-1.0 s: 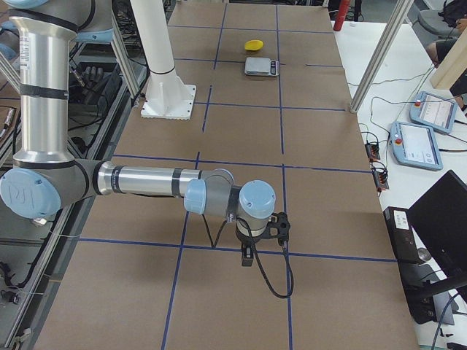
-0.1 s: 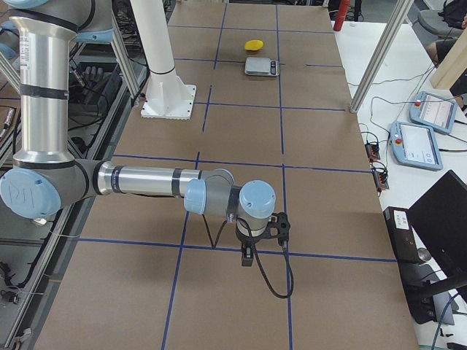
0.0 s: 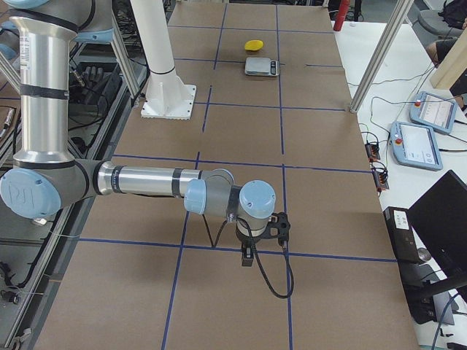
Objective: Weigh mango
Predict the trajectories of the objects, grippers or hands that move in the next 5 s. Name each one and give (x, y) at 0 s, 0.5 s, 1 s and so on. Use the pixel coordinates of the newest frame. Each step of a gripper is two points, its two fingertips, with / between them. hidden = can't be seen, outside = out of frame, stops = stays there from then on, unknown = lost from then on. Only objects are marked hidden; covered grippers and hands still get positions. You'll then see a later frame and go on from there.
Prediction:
yellow mango: (254, 45) (254, 45) (254, 45) (254, 45) (254, 45) (252, 42) (251, 34) (258, 36) (261, 45) (263, 52) (262, 55)
right gripper: outside outside (262, 41)/(262, 35) (258, 46)/(258, 40) (254, 50)/(254, 45) (251, 46)/(251, 42) (250, 39)/(250, 34) (257, 40)/(257, 36) (261, 49)/(261, 45) (265, 54)/(265, 49) (269, 46)/(269, 41)

